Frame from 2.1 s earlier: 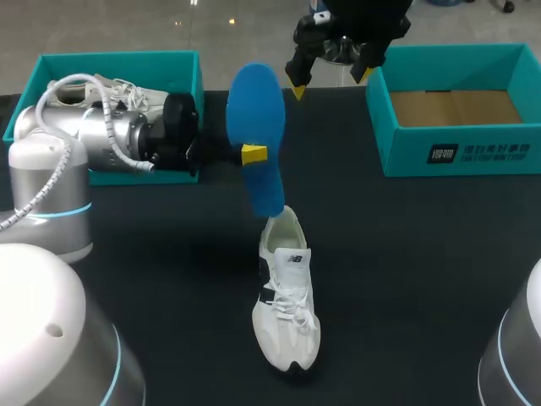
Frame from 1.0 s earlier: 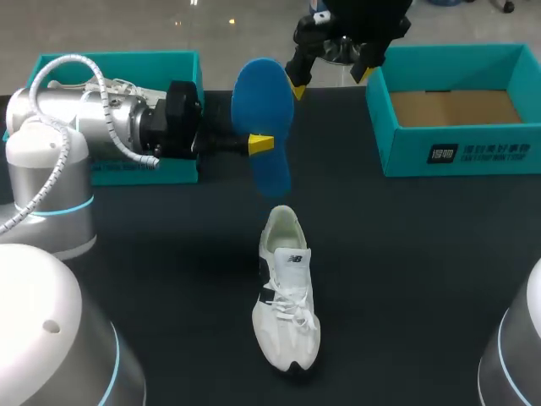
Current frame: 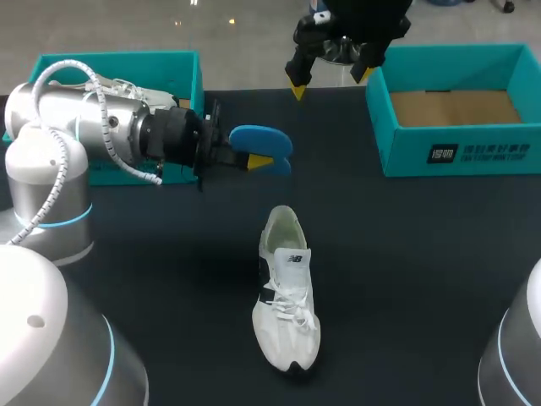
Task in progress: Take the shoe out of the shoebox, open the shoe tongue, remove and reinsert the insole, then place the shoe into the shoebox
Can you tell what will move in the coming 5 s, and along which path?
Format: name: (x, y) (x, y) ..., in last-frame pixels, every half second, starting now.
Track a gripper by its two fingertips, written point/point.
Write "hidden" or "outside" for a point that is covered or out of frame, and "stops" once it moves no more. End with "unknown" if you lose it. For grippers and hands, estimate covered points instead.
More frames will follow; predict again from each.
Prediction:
black and blue insole: (263, 147) (262, 149) (258, 158) (256, 171) (255, 171) (251, 164) (256, 157) (265, 150) (272, 145) stops
robot's left gripper: (272, 154)/(272, 158) (274, 153)/(273, 157) (269, 153)/(268, 156) (267, 158)/(266, 161) (265, 162)/(264, 165) (258, 149)/(257, 151) (260, 149)/(260, 151) (276, 136)/(276, 138) stops
robot's right gripper: (299, 94)/(351, 81) (299, 94)/(351, 81) (299, 94)/(351, 81) (299, 94)/(351, 81) (299, 94)/(351, 81) (299, 94)/(351, 81) (299, 94)/(351, 81) (299, 94)/(351, 81) (299, 94)/(351, 81) (297, 79)/(345, 81) (321, 93)/(356, 112)

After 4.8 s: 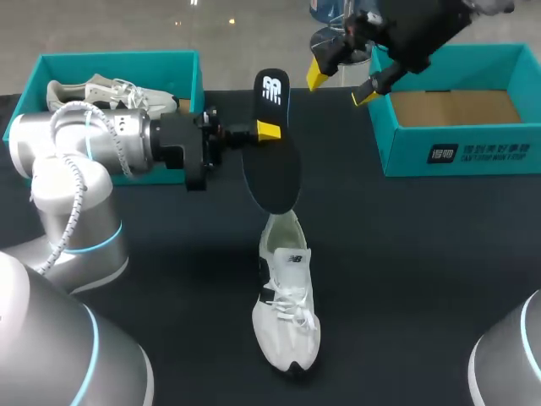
black and blue insole: (271, 145) (271, 145) (271, 145) (271, 145) (271, 145) (271, 145) (271, 145) (272, 144) (275, 142) (294, 145) (302, 145)
robot's left gripper: (279, 134)/(279, 136) (279, 134)/(279, 136) (279, 134)/(279, 136) (279, 134)/(279, 136) (279, 134)/(279, 136) (279, 134)/(279, 136) (279, 134)/(279, 136) (279, 134)/(279, 136) (279, 133)/(279, 135) (261, 127)/(258, 158) (247, 126)/(239, 169)
robot's right gripper: (311, 86)/(352, 99) (320, 109)/(346, 134) (323, 119)/(333, 146) (312, 127)/(327, 149) (282, 133)/(296, 154) (268, 133)/(283, 155) (274, 149)/(280, 157) (277, 149)/(281, 156) (282, 150)/(282, 152) (303, 154)/(304, 155) (310, 152)/(311, 153)

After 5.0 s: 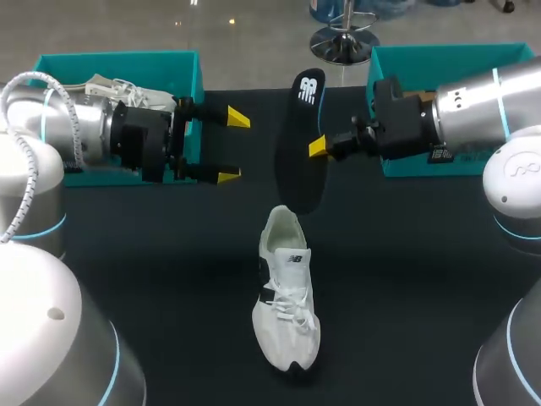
black and blue insole: (302, 145) (301, 145) (301, 145) (301, 145) (301, 145) (301, 145) (301, 145) (301, 145) (296, 151) (291, 158) (289, 175)
robot's left gripper: (247, 126)/(239, 169) (248, 117)/(238, 165) (219, 137)/(206, 185) (213, 151)/(201, 193) (200, 164)/(192, 193) (176, 174)/(165, 208) (155, 169)/(139, 200) (147, 171)/(129, 203) stops
robot's right gripper: (310, 152)/(311, 153) (309, 152)/(310, 153) (309, 152)/(310, 152) (309, 152)/(310, 152) (309, 152)/(310, 152) (309, 152)/(310, 152) (309, 152)/(310, 152) (309, 152)/(310, 152) (310, 147)/(311, 148) (299, 162)/(300, 162) (293, 186)/(294, 186)

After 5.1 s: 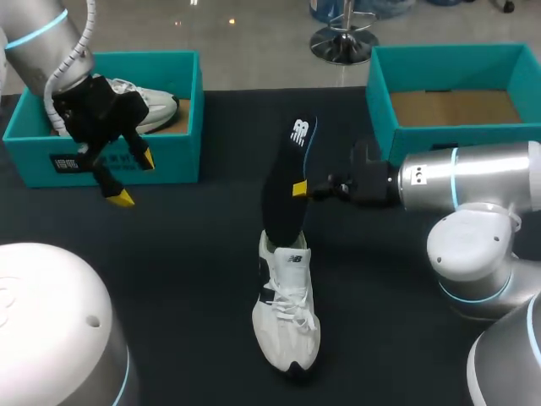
black and blue insole: (288, 182) (288, 182) (286, 180) (289, 190) (291, 201) (291, 215) (291, 221) (291, 221) (291, 222) (289, 233) (292, 233)
robot's right gripper: (293, 192)/(294, 192) (293, 193)/(293, 193) (290, 191)/(291, 191) (293, 201)/(294, 201) (296, 210)/(297, 210) (297, 232)/(297, 232) (292, 239)/(297, 241) (285, 217)/(302, 222) (291, 227)/(294, 228) (287, 245)/(288, 246) (286, 232)/(299, 236)

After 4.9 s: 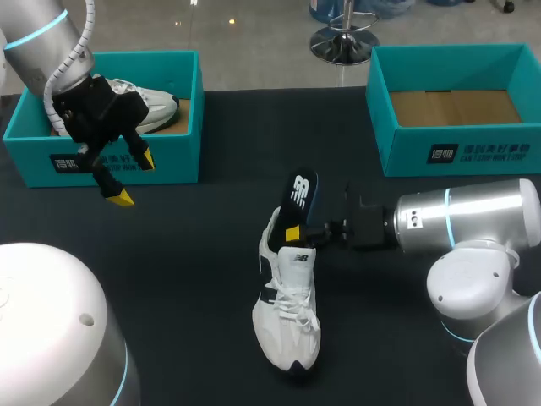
black and blue insole: (292, 233) (289, 233) (286, 244) (286, 248) (286, 250) (287, 253) (283, 267) (284, 267) (283, 274) (283, 284) (284, 287)
robot's right gripper: (286, 239)/(295, 241) (292, 224)/(297, 225) (289, 240)/(289, 240) (284, 237)/(292, 239) (288, 222)/(296, 224) (293, 228)/(294, 228) (286, 247)/(286, 247) (283, 229)/(290, 231) (284, 232)/(285, 232) (283, 248)/(284, 248) (281, 239)/(291, 241)

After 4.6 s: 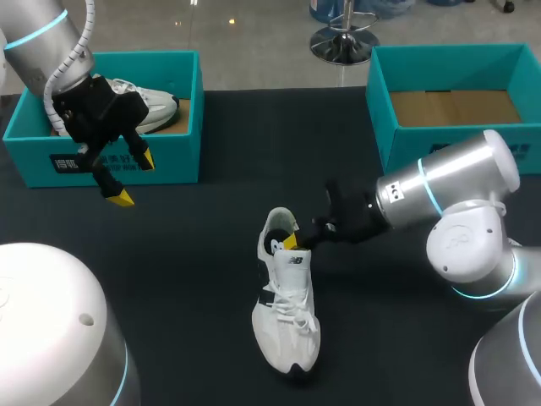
robot's right gripper: (285, 249)/(285, 249) (279, 233)/(292, 236) (275, 215)/(303, 219) (273, 220)/(312, 223) (275, 230)/(301, 229) (284, 231)/(285, 231) (280, 245)/(280, 245) (274, 266)/(274, 266) (279, 263)/(279, 263) (291, 251)/(291, 251) (291, 264)/(291, 264)

